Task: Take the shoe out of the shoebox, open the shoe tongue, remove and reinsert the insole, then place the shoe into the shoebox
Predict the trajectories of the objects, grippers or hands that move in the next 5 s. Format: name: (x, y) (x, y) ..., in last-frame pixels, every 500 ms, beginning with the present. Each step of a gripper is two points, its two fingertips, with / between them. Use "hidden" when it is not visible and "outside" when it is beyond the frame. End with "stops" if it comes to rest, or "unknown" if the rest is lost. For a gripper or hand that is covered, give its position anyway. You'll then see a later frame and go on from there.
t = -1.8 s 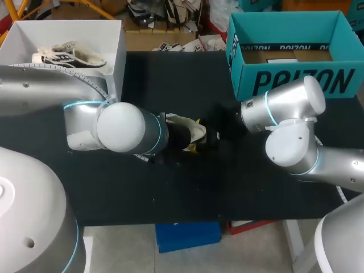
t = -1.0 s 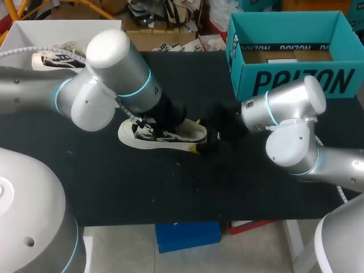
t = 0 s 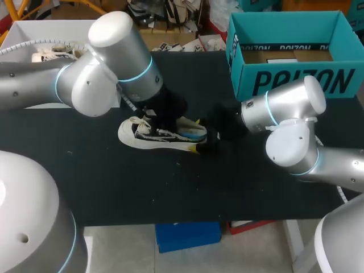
blue and white insole: (167, 135) (169, 135) (169, 135) (169, 135) (169, 134) (169, 135) (169, 134) (171, 132) (175, 122) (178, 114) (179, 107)
robot's left gripper: (175, 134)/(175, 134) (183, 135)/(181, 142) (182, 138)/(179, 147) (189, 137)/(187, 145) (193, 137)/(192, 138) (191, 138)/(190, 139) (183, 141)/(182, 142) (186, 130)/(185, 131) (177, 114)/(177, 115) (178, 99)/(177, 100) (177, 98)/(176, 99)

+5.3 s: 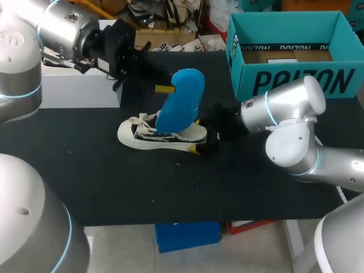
blue and white insole: (180, 102) (180, 88) (180, 81) (180, 70) (181, 66) stops
robot's left gripper: (177, 86)/(177, 87) (173, 64)/(172, 65) (165, 59)/(164, 60) (164, 41)/(163, 42) stops
robot's right gripper: (188, 149)/(191, 131) (188, 149)/(191, 131) (188, 149)/(191, 131) (188, 149)/(191, 131) (188, 149)/(191, 131) (196, 145)/(196, 124) (203, 136)/(201, 115) (199, 132)/(198, 112) (191, 134)/(190, 113) (186, 137)/(186, 116) (186, 138)/(185, 118)

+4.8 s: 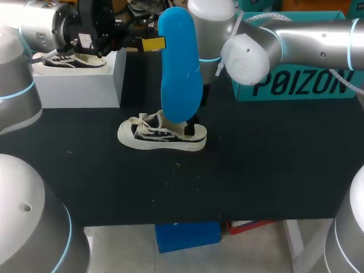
robot's right gripper: (186, 137)/(185, 117) (183, 138)/(184, 117) (189, 140)/(191, 117) (191, 143)/(194, 119) (192, 145)/(196, 122) (193, 146)/(197, 123) (192, 146)/(195, 123) (198, 143)/(200, 120) (199, 128)/(197, 106) (188, 121)/(185, 103) (179, 120)/(177, 103)

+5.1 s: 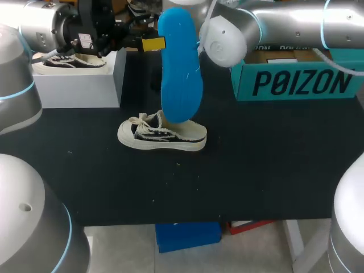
black and white canvas sneaker: (163, 133) (163, 133) (164, 133) (168, 130) (174, 127) (183, 111) (184, 98) (183, 95) (181, 93) (182, 95) (183, 103)
robot's right gripper: (178, 122)/(176, 104) (174, 130)/(174, 114) (177, 127)/(177, 125) (177, 126)/(177, 125) (182, 119)/(182, 118) (192, 94)/(192, 93) (191, 86)/(192, 85) (195, 88)/(196, 87) (194, 93)/(195, 93) (195, 102)/(196, 102) (196, 112)/(197, 112)

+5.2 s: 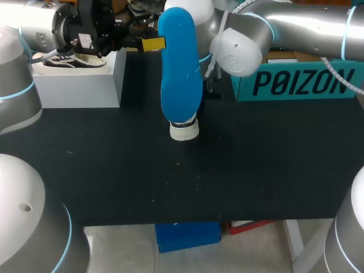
black and white canvas sneaker: (183, 107) (180, 124) (179, 132) stops
blue and white insole: (181, 66) (181, 66) (181, 66) (181, 66) (181, 66) (181, 66) (181, 66) (181, 66) (181, 66) (183, 68) (185, 76)
robot's left gripper: (165, 41)/(164, 41) (165, 41)/(164, 41) (165, 41)/(164, 41) (165, 41)/(164, 41) (165, 41)/(164, 41) (165, 41)/(164, 41) (165, 41)/(164, 41) (165, 41)/(164, 41) (165, 41)/(164, 41) (165, 41)/(164, 41) (173, 71)/(173, 72)
robot's right gripper: (195, 117)/(196, 117) (192, 134)/(193, 134) (190, 140)/(191, 140) (182, 133)/(195, 133) (178, 115)/(206, 118) (183, 99)/(209, 107) (194, 86)/(215, 100) (197, 84)/(215, 102) (209, 82)/(220, 102) (214, 77)/(222, 98) (215, 79)/(223, 100)

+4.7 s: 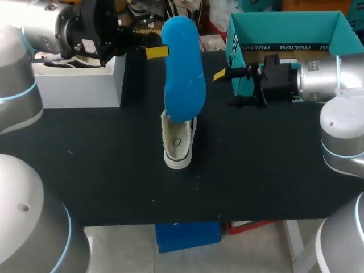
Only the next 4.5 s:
blue and white insole: (184, 70) (186, 80) (188, 89) (189, 119) (184, 144) (180, 147) (175, 144) (172, 124) (180, 104) (183, 102)
robot's left gripper: (168, 48)/(167, 49) (174, 86)/(174, 87) (173, 84)/(172, 86) (177, 123)/(176, 124) (171, 163)/(171, 163) (172, 170)/(171, 170) (168, 171)/(168, 172) (167, 150)/(167, 150) (176, 128)/(175, 128) (178, 125)/(178, 126)

